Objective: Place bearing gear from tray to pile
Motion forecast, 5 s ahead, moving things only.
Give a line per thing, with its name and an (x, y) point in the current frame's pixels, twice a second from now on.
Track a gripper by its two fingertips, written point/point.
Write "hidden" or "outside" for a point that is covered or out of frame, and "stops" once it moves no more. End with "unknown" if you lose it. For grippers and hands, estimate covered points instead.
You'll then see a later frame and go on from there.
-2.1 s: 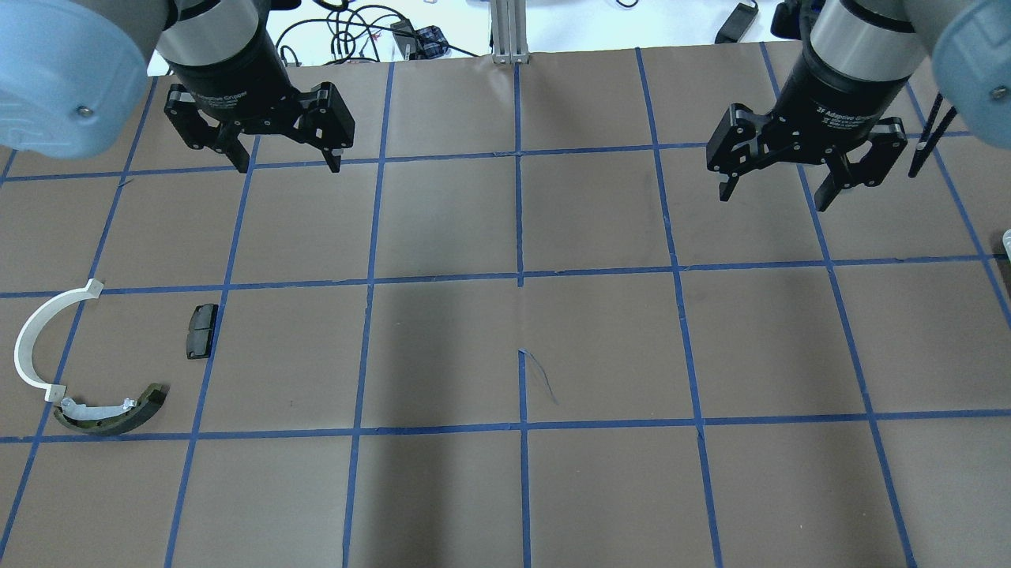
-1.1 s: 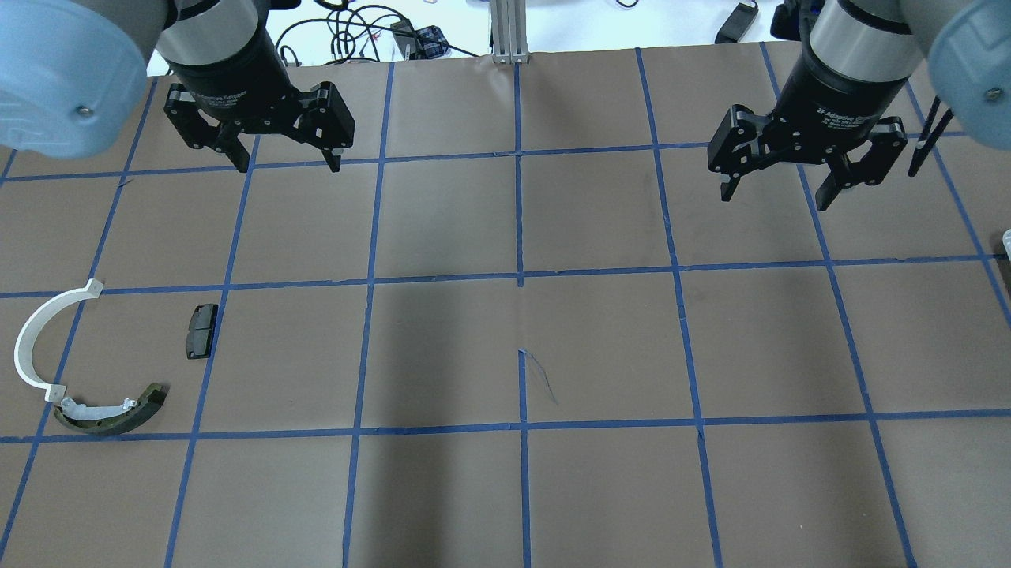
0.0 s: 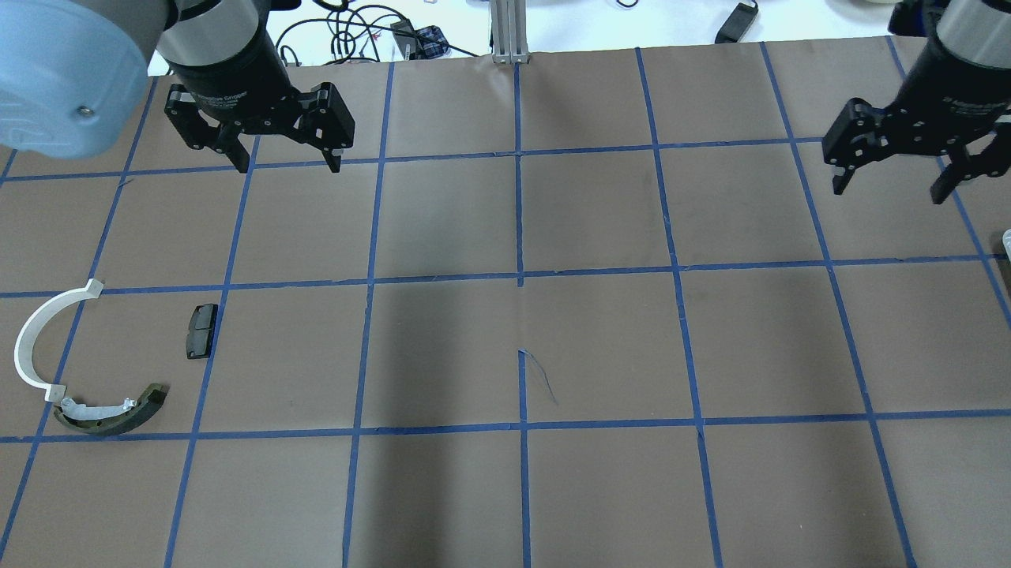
robot's right gripper: (880, 193)/(974, 197) (999, 207)/outside outside outside outside outside outside outside outside outside outside

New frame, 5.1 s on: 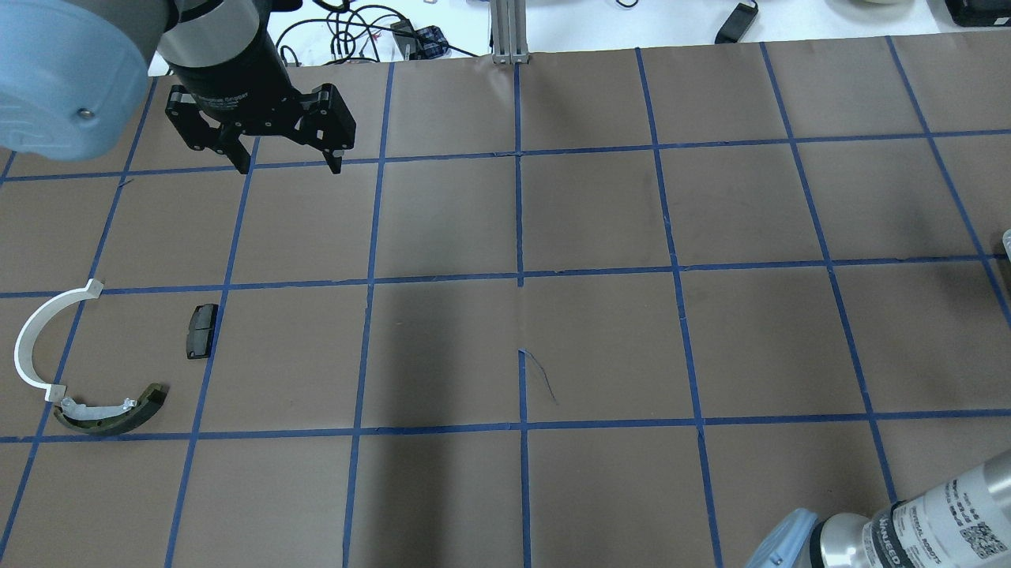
small black bearing gear: hidden hidden (855, 192) (699, 188) (586, 227) (536, 259) (495, 290) stops
robot's left gripper: (251, 166)/(334, 166) (252, 165)/(335, 164) (251, 165)/(334, 164) (250, 165)/(334, 164) (250, 166)/(334, 165) (256, 167)/(339, 166) (262, 169)/(344, 167) (278, 178)/(358, 173) (302, 209)/(378, 202) (375, 273)/(441, 265) (437, 305)/(496, 294)
robot's right gripper: outside (1005, 233)/outside (838, 186)/(854, 185) (685, 183)/(701, 184) (574, 226)/(589, 228) (514, 263)/(529, 267) (489, 291)/(503, 295) (476, 288)/(512, 297) (535, 235)/(591, 249) (697, 208)/(760, 218) (844, 207)/(907, 215)

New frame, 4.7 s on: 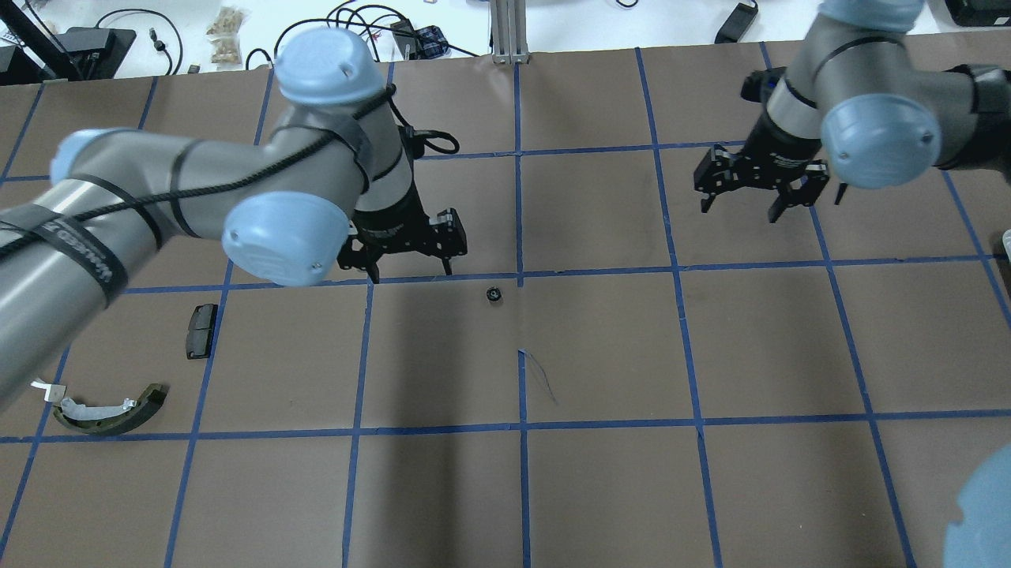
small black bearing gear: (493, 293) (493, 293) (493, 293) (493, 293) (493, 293) (493, 289) (471, 277) (354, 272) (279, 290) (214, 312) (155, 333)
robot's left gripper: (404, 289)/(467, 279) (451, 304)/(507, 293) (465, 301)/(518, 291) (468, 298)/(521, 289) (472, 297)/(512, 292) (484, 292)/(501, 290) (443, 274)/(461, 271) (329, 273)/(348, 270) (217, 291)/(235, 291) (144, 313)/(161, 315) (130, 318)/(160, 322)
robot's right gripper: (750, 207)/(813, 215) (900, 210)/(965, 219) outside outside outside outside outside outside outside outside outside

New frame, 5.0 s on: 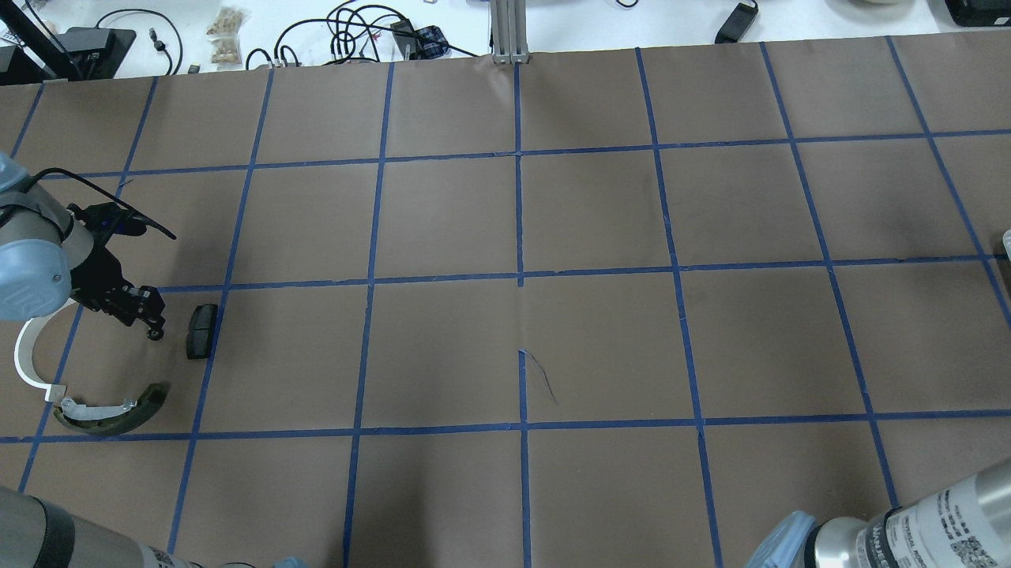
small black bearing gear: hidden hidden (704, 214) (589, 254) (522, 294) (499, 319) (487, 331) stops
robot's left gripper: (134, 319)/(158, 323) (127, 290)/(180, 298) (158, 249)/(220, 250) (235, 202)/(309, 199) (277, 204)/(354, 201) (280, 210)/(357, 206) (290, 225)/(366, 220) (371, 265)/(439, 256) (443, 324)/(501, 317) (453, 341)/(507, 334) (461, 341)/(504, 335)
robot's right gripper: outside (893, 214)/(910, 217) (700, 216)/(715, 221) (558, 272)/(573, 277) (501, 302)/(514, 308) (480, 311)/(500, 320) (496, 262)/(549, 285) (605, 200)/(660, 222) (698, 187)/(765, 207) (731, 193)/(809, 209) (739, 208)/(818, 219)

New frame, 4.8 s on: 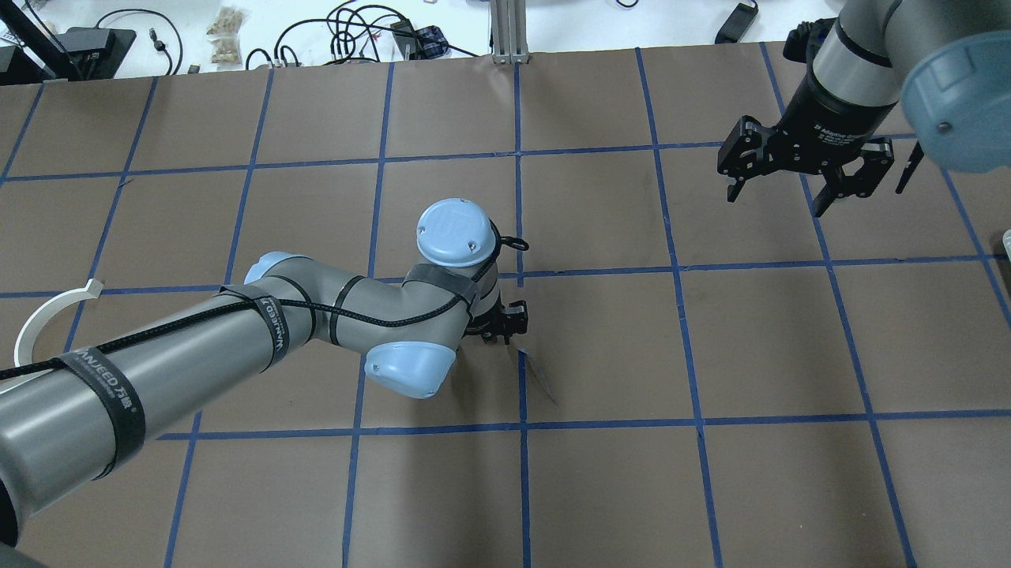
small black bearing gear: (487, 331) (485, 330) (484, 328) (455, 324) (341, 314) (227, 304) (133, 315) (126, 320) (137, 334) stops
robot's left gripper: (458, 342)/(504, 337) (466, 333)/(504, 328) (475, 331)/(495, 329) (465, 316)/(484, 314) (350, 287)/(369, 286) (207, 301)/(226, 301) (123, 315)/(141, 316) (115, 316)/(135, 318) (80, 299)/(137, 302) (82, 255)/(144, 252) (146, 214)/(223, 206)
robot's right gripper: (737, 202)/(817, 214) (737, 207)/(818, 217) (737, 205)/(821, 214) (718, 211)/(803, 218) (705, 214)/(790, 217) stops

